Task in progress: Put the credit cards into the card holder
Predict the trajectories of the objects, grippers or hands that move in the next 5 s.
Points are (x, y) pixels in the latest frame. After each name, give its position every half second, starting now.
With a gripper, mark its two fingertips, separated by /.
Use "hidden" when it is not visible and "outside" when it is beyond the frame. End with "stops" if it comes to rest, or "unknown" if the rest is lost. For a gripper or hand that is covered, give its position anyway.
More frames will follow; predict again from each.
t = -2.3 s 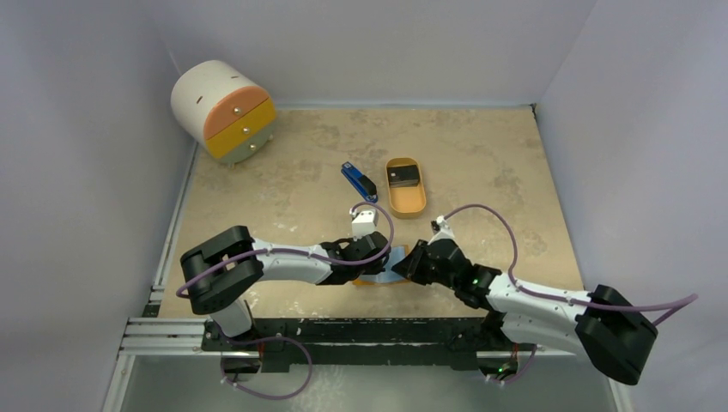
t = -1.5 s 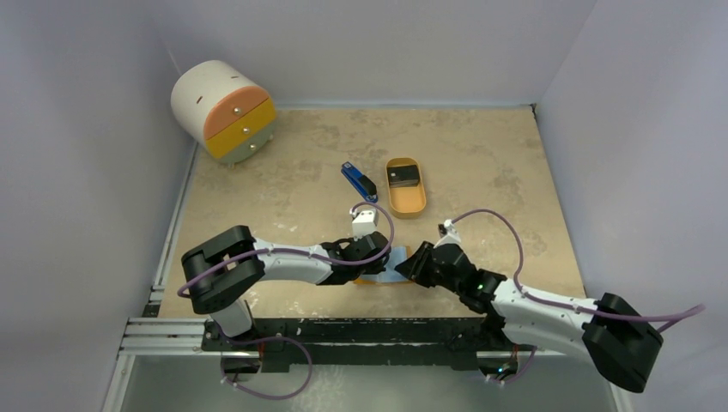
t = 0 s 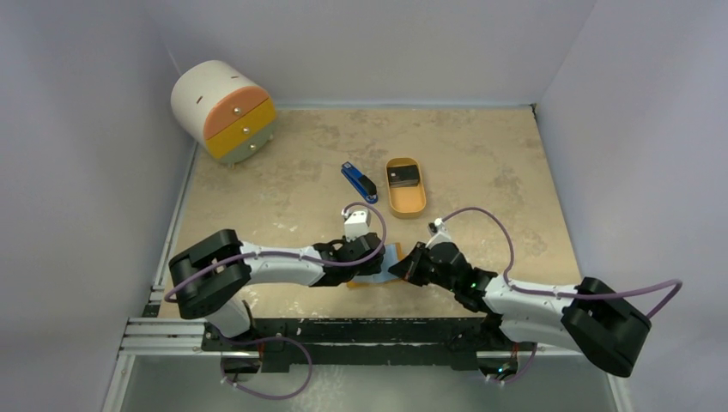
robot's left gripper: (368, 261)/(380, 260) (365, 255)/(383, 254) (364, 258)/(383, 257) (368, 256)/(382, 255) (368, 257)/(370, 257) (360, 260)/(361, 260) (346, 267)/(347, 267) (337, 256)/(344, 255) (379, 246)/(382, 245) (373, 247)/(375, 246) (342, 265)/(344, 265)
robot's right gripper: (389, 269)/(389, 269) (387, 268)/(387, 268) (382, 266)/(382, 266) (379, 266)/(379, 266) (377, 262)/(381, 263) (378, 266)/(380, 267) (374, 267)/(377, 268) (374, 265)/(376, 266) stops

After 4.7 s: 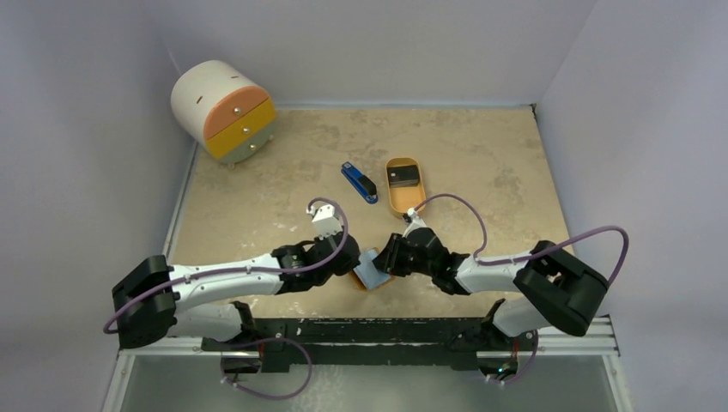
orange card holder with blue sleeves: (369, 270) (361, 275) (382, 275) stops
robot's left gripper: (356, 252)/(358, 251) (345, 265)/(347, 265) (379, 255)/(380, 255) (370, 253)/(371, 253) (363, 250)/(364, 250) (368, 243)/(369, 243) (371, 262)/(372, 262) (367, 264)/(368, 264) stops
robot's right gripper: (370, 263)/(374, 264) (372, 266)/(377, 267) (384, 270)/(388, 271) (386, 273)/(391, 274) (379, 265)/(384, 267) (374, 262)/(378, 263) (375, 262)/(379, 264) (388, 269)/(394, 271) (388, 269)/(395, 272) (392, 265)/(402, 269) (398, 270)/(406, 273)

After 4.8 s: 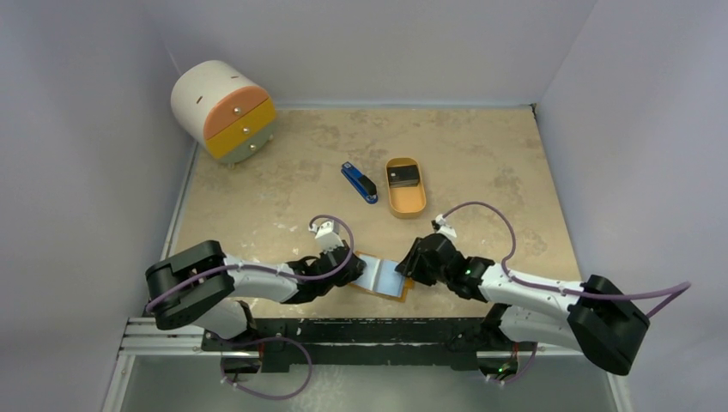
orange card holder with blue sleeves: (381, 277) (372, 273) (364, 271) (366, 270) stops
robot's left gripper: (363, 263)/(364, 263) (355, 261)/(356, 261) (340, 263)/(341, 263) stops
robot's right gripper: (397, 269)/(407, 272) (388, 265)/(394, 266) (380, 257)/(386, 257) (386, 258)/(395, 259) (381, 253)/(390, 253) (393, 213)/(401, 217) (409, 176)/(419, 187) (403, 168)/(409, 181) (404, 174)/(410, 187) stops

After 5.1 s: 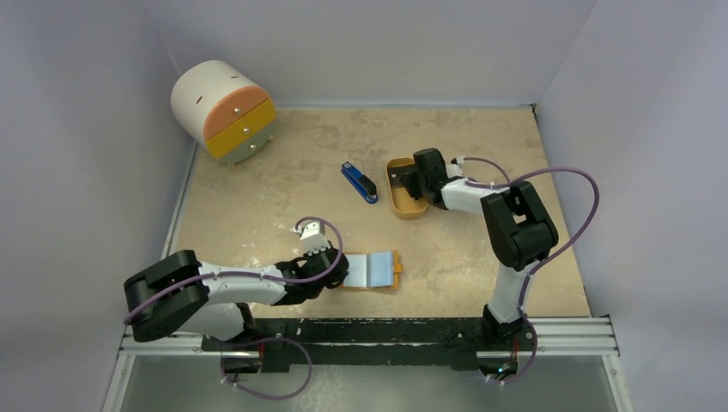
black credit card: (403, 175) (403, 175) (403, 175) (403, 175) (403, 175) (403, 175) (403, 175) (406, 172) (414, 163) (417, 167) (399, 237)
robot's right gripper: (404, 177)/(406, 183) (407, 180)/(408, 184) (405, 179)/(408, 188) (402, 180)/(405, 188) (402, 179)/(403, 182) (403, 181)/(404, 184) (404, 182)/(405, 183) (406, 178)/(406, 178) (415, 164)/(415, 164) (423, 163)/(423, 163) (408, 252)/(408, 252)

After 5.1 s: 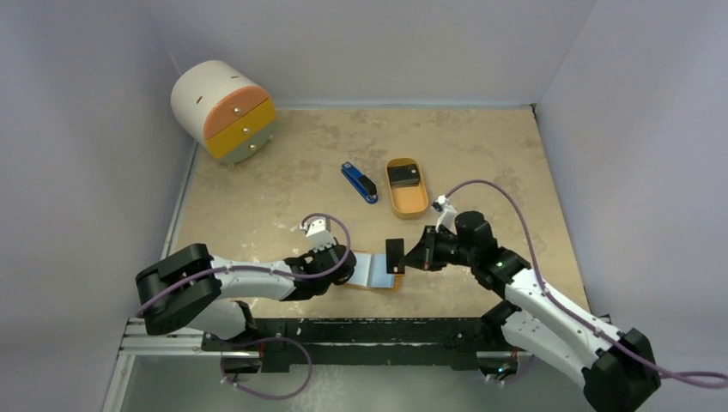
black credit card: (395, 256) (382, 266) (378, 270) (375, 272) (373, 269) (371, 267) (368, 268) (367, 271) (363, 270) stops
robot's right gripper: (400, 260)/(400, 260) (387, 269)/(387, 269) (384, 277)/(384, 277) (379, 275)/(379, 275) (378, 273)/(378, 273) (376, 270)/(376, 270) (371, 271)/(371, 271) (373, 277)/(373, 277) (368, 275)/(368, 275) (363, 274)/(365, 275) (361, 270)/(370, 274)

